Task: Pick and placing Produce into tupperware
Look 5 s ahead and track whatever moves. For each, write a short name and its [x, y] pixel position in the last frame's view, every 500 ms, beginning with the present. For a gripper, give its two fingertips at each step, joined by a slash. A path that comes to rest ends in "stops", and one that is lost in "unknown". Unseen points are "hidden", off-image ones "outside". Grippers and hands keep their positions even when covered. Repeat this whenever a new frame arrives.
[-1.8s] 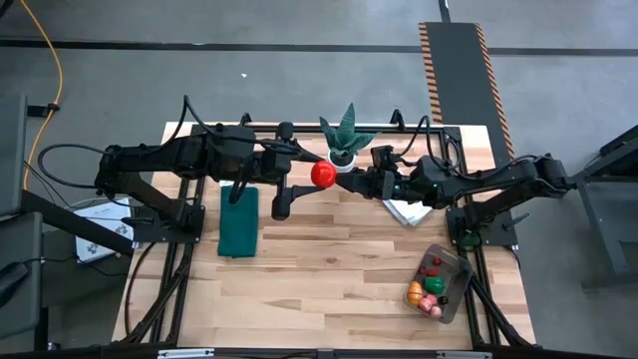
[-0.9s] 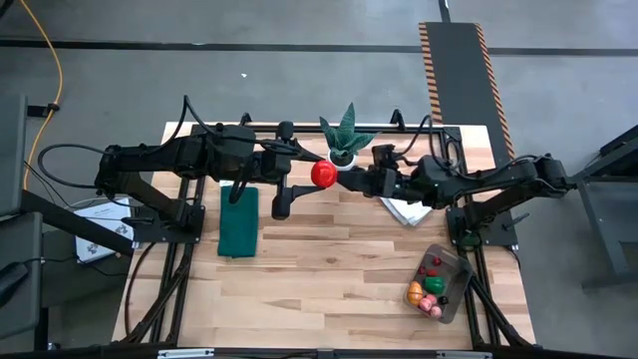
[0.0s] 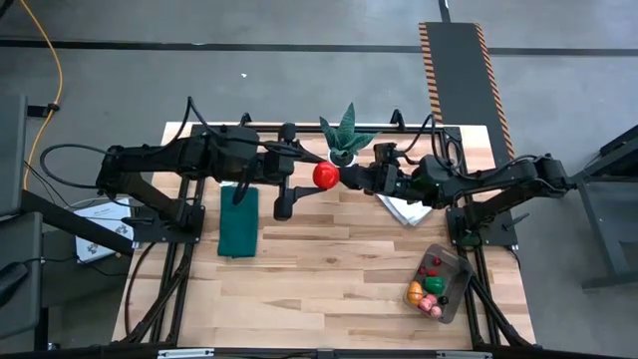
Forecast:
red tomato: [326, 176] [332, 177] [337, 178] stops
robot's left gripper: [326, 163]/[326, 188] [334, 167]/[333, 192] [339, 166]/[338, 191] [341, 161]/[342, 185] [342, 163]/[342, 188] [341, 165]/[341, 189] [341, 164]/[341, 189] [341, 164]/[341, 188] [342, 165]/[341, 190] [342, 167]/[340, 194] [341, 162]/[340, 194]

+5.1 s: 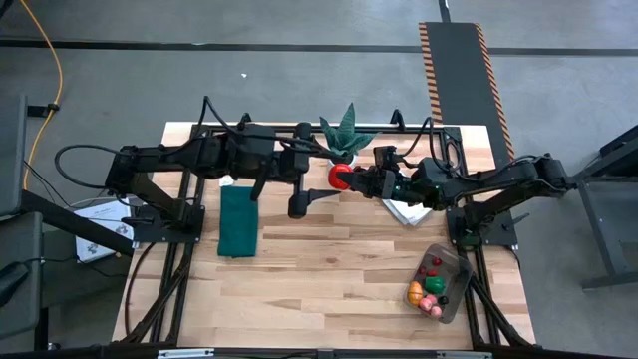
red tomato: [340, 177] [340, 176] [341, 179] [351, 186] [385, 193] [417, 213] [436, 238] [448, 246] [451, 255] [451, 258] hidden
robot's left gripper: [341, 159]/[340, 192] [336, 153]/[336, 185] [322, 146]/[321, 179] [309, 148]/[308, 180] [309, 148]/[308, 180] [307, 143]/[308, 175] [306, 141]/[308, 172] [305, 141]/[308, 173] [305, 141]/[308, 173] stops
robot's right gripper: [336, 173]/[330, 173] [336, 173]/[330, 173] [336, 174]/[330, 173] [342, 185]/[336, 183] [379, 189]/[375, 188] [407, 212]/[406, 212] [425, 242]/[432, 241] [436, 248]/[449, 247] [440, 257]/[455, 253] [437, 262]/[453, 255] [435, 267]/[450, 260]

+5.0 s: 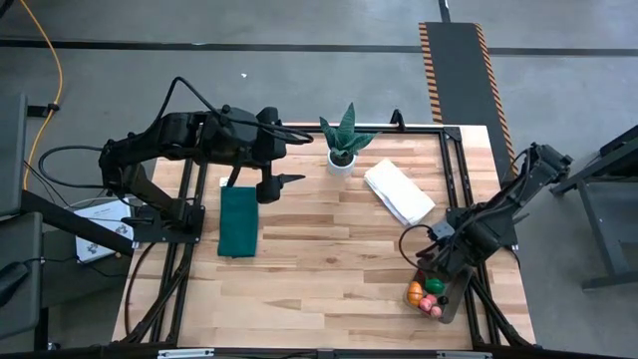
red tomato: hidden hidden hidden [449, 287] [445, 290] [441, 294] stops
robot's right gripper: [435, 267]/[450, 260] [436, 270]/[451, 264] [442, 275]/[459, 270] [440, 279]/[456, 275] [435, 290]/[451, 285] [430, 301]/[446, 296] stops

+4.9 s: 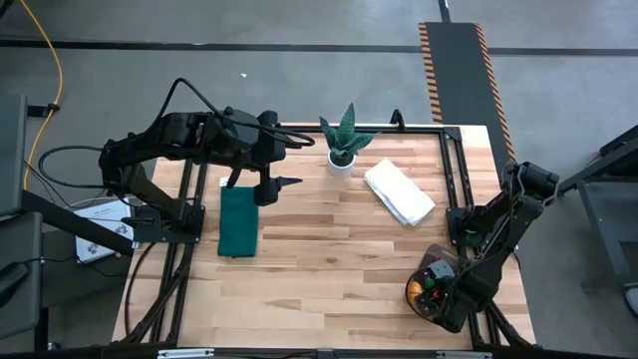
robot's left gripper: [300, 149]/[301, 179] [300, 149]/[301, 180] [300, 148]/[301, 180] [303, 147]/[303, 178] [292, 142]/[293, 174] [231, 124]/[230, 157] [182, 128]/[180, 145] [158, 152]/[158, 154] [197, 183]/[197, 183] [221, 189]/[221, 189] [231, 188]/[231, 188]
robot's right gripper: [431, 304]/[448, 298] [429, 306]/[449, 297] [429, 307]/[449, 297] [428, 305]/[448, 296] [414, 276]/[420, 272] [413, 233]/[413, 233] [424, 199]/[424, 199] [430, 181]/[430, 181] [408, 172]/[408, 172] [396, 190]/[396, 190] [400, 189]/[400, 189]

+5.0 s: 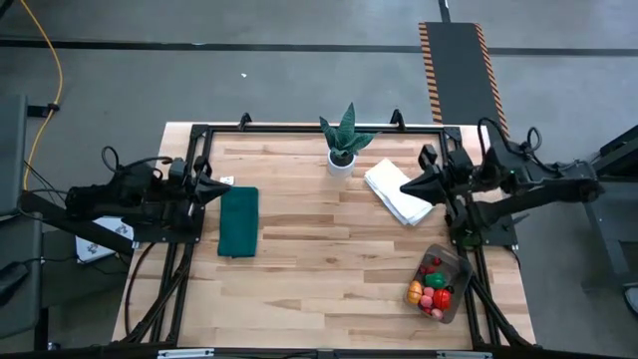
robot's left gripper: [231, 188]/[231, 188] [234, 188]/[234, 188] [246, 196]/[246, 196] [252, 203]/[252, 203] [254, 204]/[254, 204] [254, 203]/[254, 203] [254, 205]/[254, 205] [254, 205]/[254, 205] [254, 205]/[254, 205] [252, 206]/[252, 206] [249, 200]/[249, 200]
robot's right gripper: [400, 189]/[400, 189] [396, 188]/[396, 188] [396, 196]/[396, 196] [392, 205]/[392, 205] [386, 205]/[386, 205] [385, 199]/[385, 199] [386, 203]/[386, 203] [394, 201]/[394, 201] [398, 200]/[398, 200] stops

